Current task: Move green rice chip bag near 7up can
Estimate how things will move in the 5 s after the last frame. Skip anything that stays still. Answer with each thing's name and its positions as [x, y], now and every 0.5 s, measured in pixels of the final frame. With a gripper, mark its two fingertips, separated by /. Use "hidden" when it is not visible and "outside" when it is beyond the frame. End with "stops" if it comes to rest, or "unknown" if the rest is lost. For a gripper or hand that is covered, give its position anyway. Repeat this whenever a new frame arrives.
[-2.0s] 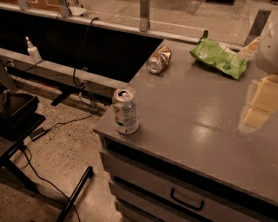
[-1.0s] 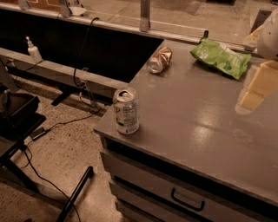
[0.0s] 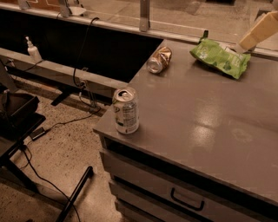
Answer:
green rice chip bag: [220, 58] [220, 58] [220, 58] [220, 58] [220, 58] [220, 58] [219, 58] [218, 57] [217, 57] [218, 55] [219, 49]
robot gripper: [237, 51]/[247, 35] [235, 51]/[245, 36] [227, 52]/[235, 39] [215, 55]/[223, 42] [207, 60]/[217, 44] [204, 65]/[215, 46] [204, 72]/[217, 48] [205, 71]/[216, 52] [207, 68]/[214, 55] [211, 63]/[214, 56] [213, 58]/[216, 52]

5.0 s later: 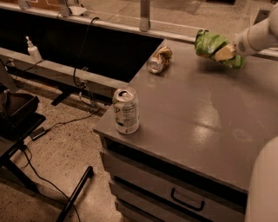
green rice chip bag: [219, 49] [235, 35] [250, 21] [254, 25] [236, 66] [229, 72] [215, 82] [202, 92] [194, 97] [187, 102] [182, 106]
robot gripper: [213, 58]/[216, 52] [227, 45]/[231, 37] [242, 32]/[246, 22] [247, 37]/[252, 24] [231, 77]/[240, 56] [225, 82]/[233, 61] [212, 92]/[219, 70] [199, 100]/[205, 79] [192, 105]/[198, 84] [187, 110]/[192, 88] [182, 113]/[188, 92]

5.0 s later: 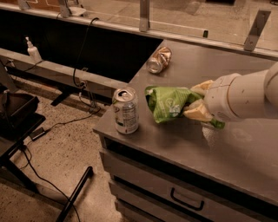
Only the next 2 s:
green rice chip bag: [182, 106] [180, 110] [179, 111] [177, 113] [175, 117]
silver 7up can: [126, 111] [126, 111] [126, 111] [125, 111] [120, 114]
robot gripper: [182, 113]/[188, 92] [180, 118]/[185, 96] [179, 119]/[184, 97] [177, 121]/[183, 97] [175, 124]/[181, 99]

